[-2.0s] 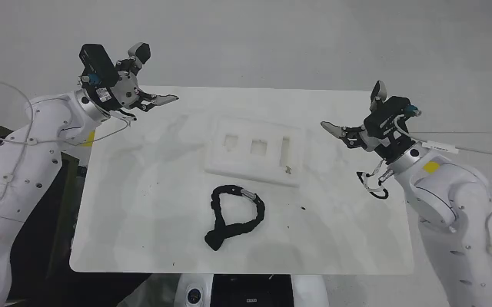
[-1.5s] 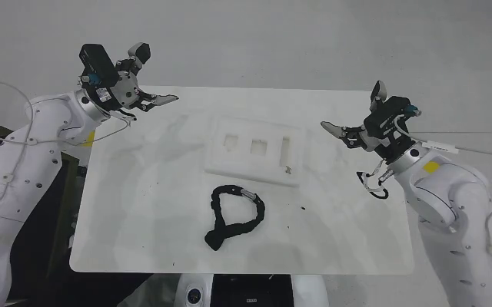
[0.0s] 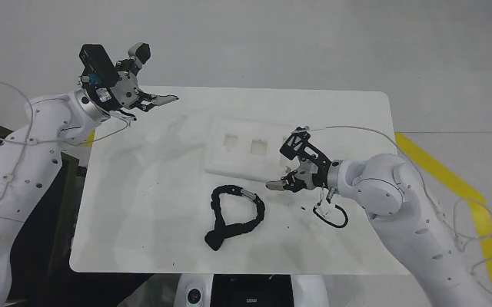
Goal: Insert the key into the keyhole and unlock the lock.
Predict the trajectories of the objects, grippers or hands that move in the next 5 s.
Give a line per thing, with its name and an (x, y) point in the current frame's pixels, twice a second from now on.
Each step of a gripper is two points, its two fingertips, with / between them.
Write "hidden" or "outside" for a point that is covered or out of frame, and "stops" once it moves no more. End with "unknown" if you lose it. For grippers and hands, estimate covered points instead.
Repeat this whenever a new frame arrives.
small metal key: (288, 170) (288, 170) (288, 170) (288, 170) (288, 170) (286, 172) (290, 167) (287, 165) (284, 160) (291, 156) (297, 153)
robot's left gripper: (146, 44)/(177, 100) (146, 44)/(177, 100) (146, 44)/(177, 100) (146, 44)/(177, 100) (146, 44)/(177, 100) (146, 44)/(177, 100) (146, 44)/(177, 100) (146, 44)/(177, 100) (146, 44)/(177, 100) (180, 64)/(201, 121) (232, 143)/(227, 196)
robot's right gripper: (266, 189)/(292, 154) (266, 196)/(292, 162) (265, 195)/(295, 168) (268, 187)/(292, 169) (275, 180)/(289, 170) (284, 172)/(284, 171) (289, 166)/(289, 166) (286, 165)/(286, 164) (285, 159)/(285, 159) (300, 152)/(300, 151) (300, 152)/(300, 151)

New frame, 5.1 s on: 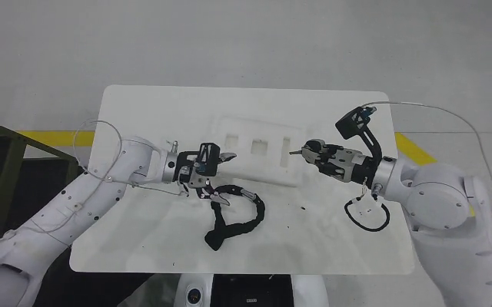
small metal key: (298, 152) (298, 152) (298, 152) (298, 152) (298, 152) (298, 152) (298, 152) (285, 162) (271, 169) (259, 167) (252, 165)
black chain lock: (234, 215) (234, 215) (234, 215) (234, 215) (234, 215) (234, 215) (234, 213) (238, 202) (242, 192) stops
robot's left gripper: (235, 154)/(228, 205) (236, 162)/(226, 213) (243, 177)/(228, 225) (252, 179)/(231, 223) (254, 187)/(242, 210) (249, 192)/(246, 198) (253, 185)/(252, 188) (254, 170)/(254, 174) (244, 161)/(245, 164) stops
robot's right gripper: (300, 152)/(300, 151) (300, 152)/(300, 151) (300, 152)/(300, 151) (300, 152)/(300, 151) (300, 152)/(300, 151) (300, 152)/(300, 151) (300, 152)/(300, 151) (289, 160)/(289, 159) (268, 172)/(269, 172) (260, 166)/(260, 166) (249, 166)/(250, 165)

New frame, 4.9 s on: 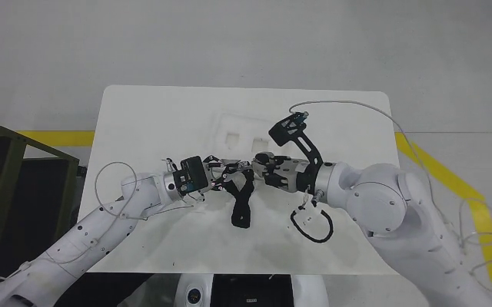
robot's right gripper: (251, 166)/(251, 166) (248, 164)/(249, 163) (251, 163)/(252, 162) (251, 163)/(252, 162) (248, 163)/(249, 162) (245, 164)/(246, 164) (236, 169)/(250, 160) (252, 163)/(252, 163) (248, 167)/(261, 158) (255, 162)/(255, 162) (250, 162)/(250, 162)

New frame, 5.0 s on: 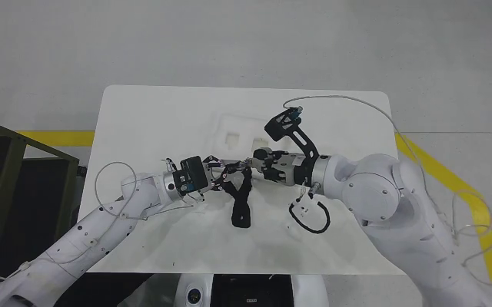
small metal key: (249, 163) (248, 163) (247, 163) (251, 165) (254, 166) (256, 167) stops
black chain lock: (238, 191) (239, 192) (239, 192) (240, 196) (240, 198) stops
robot's left gripper: (241, 162)/(242, 166) (242, 163)/(243, 166) (241, 163)/(242, 166) (242, 168)/(242, 171) (250, 169)/(250, 172) (254, 171)/(254, 174) (249, 175)/(249, 177) stops
robot's right gripper: (250, 162)/(250, 162) (247, 163)/(247, 163) (237, 172)/(259, 152) (253, 187)/(276, 138) (264, 205)/(272, 147) (266, 202)/(275, 145) (266, 201)/(269, 145) (258, 183)/(260, 156) (255, 172)/(256, 165) (253, 170)/(253, 169) (251, 173)/(251, 172)

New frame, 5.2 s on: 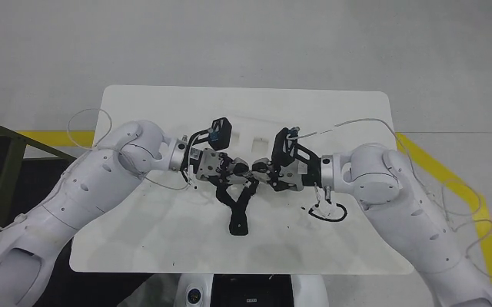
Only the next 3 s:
small metal key: (257, 169) (246, 165) (235, 161) (224, 157) stops
black chain lock: (238, 202) (233, 200) (228, 198) (223, 196) stops
robot's left gripper: (248, 174)/(248, 177) (236, 167)/(236, 169) (213, 166)/(213, 169) (210, 150)/(215, 174) (195, 109)/(207, 154) (166, 73)/(185, 120) (163, 57)/(184, 104)
robot's right gripper: (250, 175)/(250, 175) (246, 195)/(254, 157) (260, 200)/(274, 151) (264, 199)/(278, 150) (279, 190)/(295, 141) (316, 166)/(346, 122) (327, 130)/(369, 89)

